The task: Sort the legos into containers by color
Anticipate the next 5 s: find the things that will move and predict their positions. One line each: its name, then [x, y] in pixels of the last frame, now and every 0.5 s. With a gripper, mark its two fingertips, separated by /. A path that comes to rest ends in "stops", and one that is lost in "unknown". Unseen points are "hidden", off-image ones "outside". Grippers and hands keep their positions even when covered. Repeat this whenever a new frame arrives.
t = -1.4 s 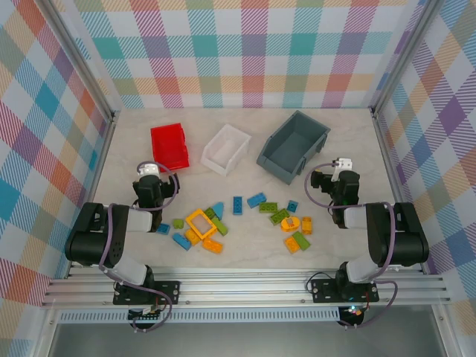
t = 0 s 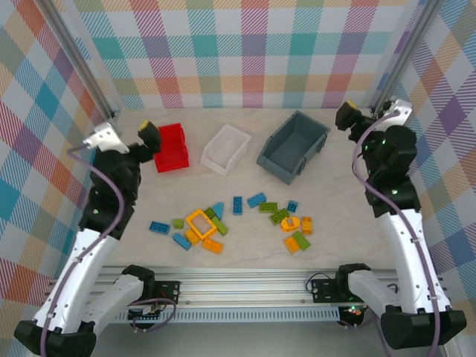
red plastic bin: [170, 147] [174, 148] [178, 148] [182, 148] [193, 153] [204, 157] stops
translucent white bin: [226, 150] [226, 150] [226, 150] [226, 150] [232, 147] [237, 144] [237, 144] [237, 149] stops
robot's left gripper: [118, 136]/[148, 124] [159, 155]/[182, 144] [175, 138]/[196, 130] [197, 138]/[218, 134] [210, 141]/[222, 139] [220, 145]/[224, 144] [219, 145]/[223, 144] [212, 146]/[224, 143] [201, 141]/[216, 137] [198, 159]/[216, 155] [215, 221]/[234, 222]
robot's right gripper: [347, 104]/[377, 113] [282, 141]/[302, 149] [278, 142]/[298, 150] [277, 146]/[296, 154] [289, 147]/[308, 155] [300, 151]/[317, 157] [310, 151]/[312, 151] [309, 150]/[311, 150] [300, 147]/[313, 148] [299, 156]/[314, 158] [286, 225]/[301, 226]

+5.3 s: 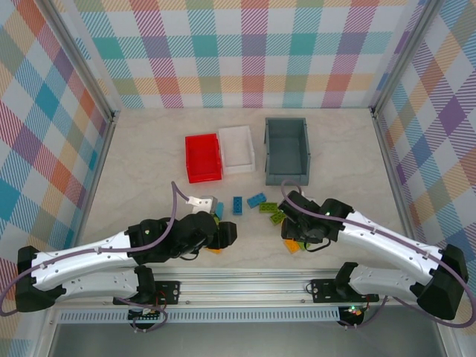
orange lego brick: [292, 245] [290, 244] [289, 244] [287, 244] [284, 244] hidden [286, 166] stops
robot's left gripper: [215, 227]/[234, 228] [228, 238]/[246, 241] [236, 245]/[254, 249] [235, 242]/[252, 246] [231, 237]/[249, 240] [248, 201]/[273, 205] [255, 195]/[279, 200] [210, 192]/[231, 189] [177, 216]/[193, 210] [152, 239]/[164, 225] [155, 235]/[163, 219]
robot's right gripper: [287, 231]/[302, 233] [283, 244]/[301, 244] [281, 245]/[299, 244] [278, 246]/[291, 244] [278, 243]/[286, 242] [286, 177]/[294, 178] [280, 167]/[292, 168] [278, 144]/[293, 145] [262, 210]/[275, 205] [225, 243]/[238, 234] [207, 244]/[222, 230]

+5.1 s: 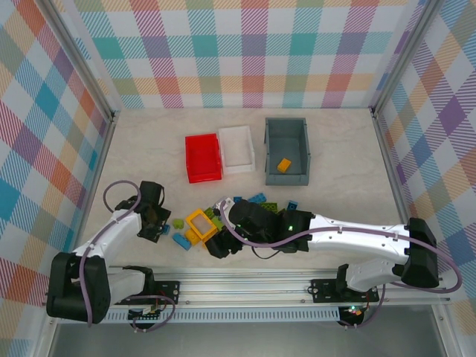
blue lego brick: [160, 228] [164, 201] [182, 176] [203, 161] [203, 166] stops
long green lego brick: hidden [300, 240] [300, 240] [300, 240] [300, 240] [300, 240] [300, 240] [300, 240] [297, 236] [274, 205] [250, 175]
robot's left gripper: [156, 234]/[163, 219] [158, 227]/[162, 219] [186, 159]/[193, 154] [198, 164]/[207, 161] [198, 150]/[213, 145] [218, 171]/[236, 170] [235, 229]/[252, 232] [230, 223]/[248, 225] [224, 220]/[242, 222] [209, 212]/[227, 212] [194, 179]/[213, 173]
robot's right gripper: [207, 244]/[222, 230] [208, 240]/[223, 227] [227, 187]/[245, 185] [230, 183]/[247, 183] [242, 184]/[260, 185] [277, 207]/[294, 209] [289, 233]/[313, 240] [283, 238]/[305, 242] [291, 241]/[304, 242] [266, 227]/[276, 227] [234, 165]/[242, 166]

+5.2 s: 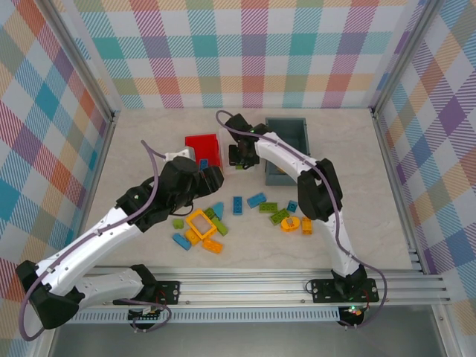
blue lego brick: [181, 241] [181, 241] [181, 241] [181, 241] [181, 241] [176, 223] hidden [202, 154] stops
robot's left gripper: [200, 179]/[218, 173] [198, 187]/[216, 181] [183, 208]/[200, 201] [170, 244]/[182, 233] [174, 243]/[183, 233] [170, 223]/[175, 220] [196, 155]/[201, 153] [196, 150]/[201, 149] [192, 153]/[203, 153] [177, 137]/[190, 134] [142, 184]/[153, 177]
robot's right gripper: [234, 162]/[243, 162] [229, 159]/[243, 159] [227, 171]/[242, 166] [219, 249]/[232, 238] [215, 247]/[229, 236] [218, 236]/[232, 227] [225, 178]/[241, 175] [223, 172]/[237, 170] [225, 174]/[240, 173] [219, 199]/[229, 195] [190, 230]/[198, 224]

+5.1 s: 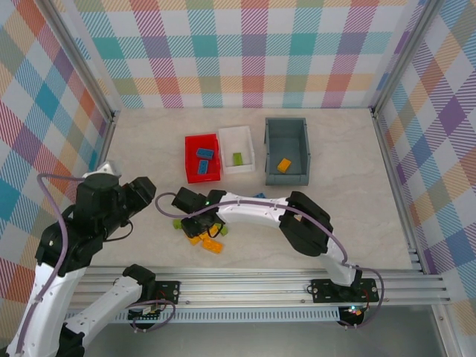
orange lego window frame: [203, 225] [202, 226] [204, 221] [231, 181] [288, 144] [289, 144] [284, 148] stops
robot's left gripper: [142, 189]/[152, 182] [146, 195]/[155, 188] [152, 200]/[160, 194] [180, 175]/[188, 169] [246, 166]/[256, 163] [256, 158]/[265, 156] [259, 156]/[269, 153] [265, 155]/[276, 154] [190, 190]/[207, 185] [166, 224]/[187, 217] [172, 224]/[186, 221]
robot's right gripper: [190, 230]/[198, 224] [190, 225]/[195, 221] [190, 221]/[192, 220] [212, 174]/[215, 173] [277, 129]/[279, 130] [279, 134]/[281, 134] [280, 136]/[286, 137] [280, 123]/[288, 124] [245, 188]/[262, 180] [216, 252]/[231, 239] [214, 249]/[231, 237]

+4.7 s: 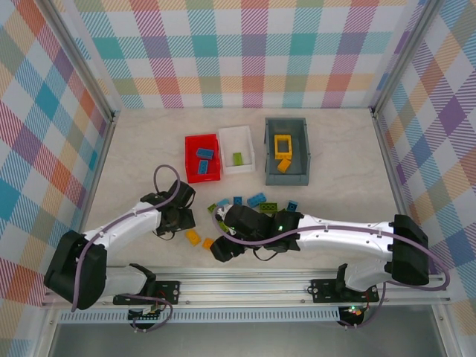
robot's left gripper: [167, 227]/[186, 222] [173, 224]/[185, 222] [185, 196]/[193, 194] [227, 150]/[236, 149] [229, 156]/[240, 155] [228, 149]/[242, 147] [186, 168]/[201, 161] [108, 215]/[117, 204] [111, 232]/[120, 221] [137, 215]/[149, 206] [230, 187]/[244, 183]
robot's right gripper: [214, 250]/[230, 237] [214, 248]/[231, 237] [228, 221]/[246, 213] [255, 171]/[274, 171] [256, 170]/[275, 171] [259, 172]/[278, 173] [232, 214]/[250, 207] [190, 245]/[206, 233] [190, 240]/[200, 233] [206, 222]/[214, 217] [285, 154]/[294, 154]

